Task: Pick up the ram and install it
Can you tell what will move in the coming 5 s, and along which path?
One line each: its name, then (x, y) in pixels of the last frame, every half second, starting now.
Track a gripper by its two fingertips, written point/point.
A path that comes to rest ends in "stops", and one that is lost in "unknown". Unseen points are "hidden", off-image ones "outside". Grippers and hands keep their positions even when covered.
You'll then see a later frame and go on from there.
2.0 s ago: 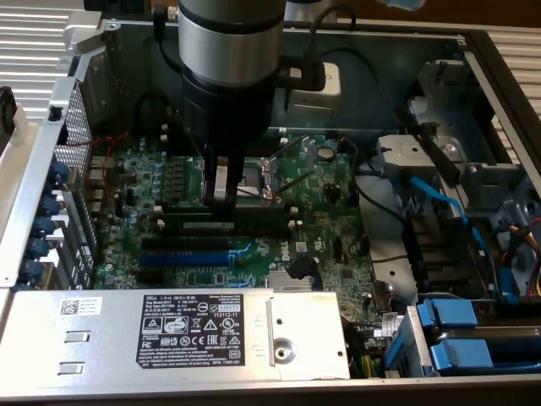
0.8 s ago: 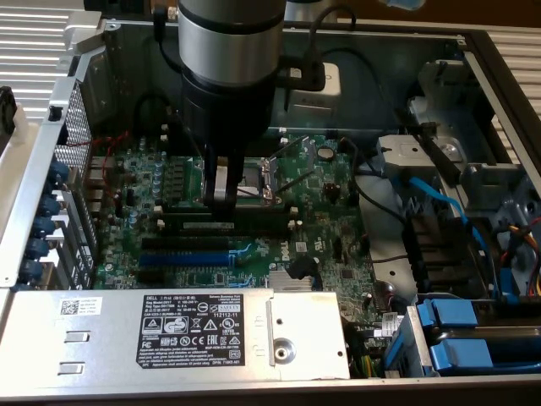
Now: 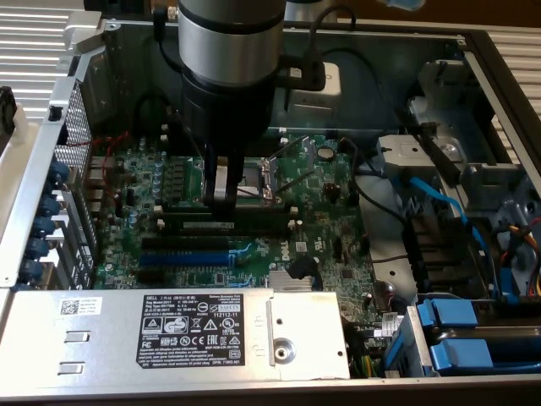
gripper: (222, 214)/(222, 214) (222, 213)/(222, 213) (222, 211)/(222, 211) (222, 208)/(222, 208) (222, 201)/(222, 201) stops

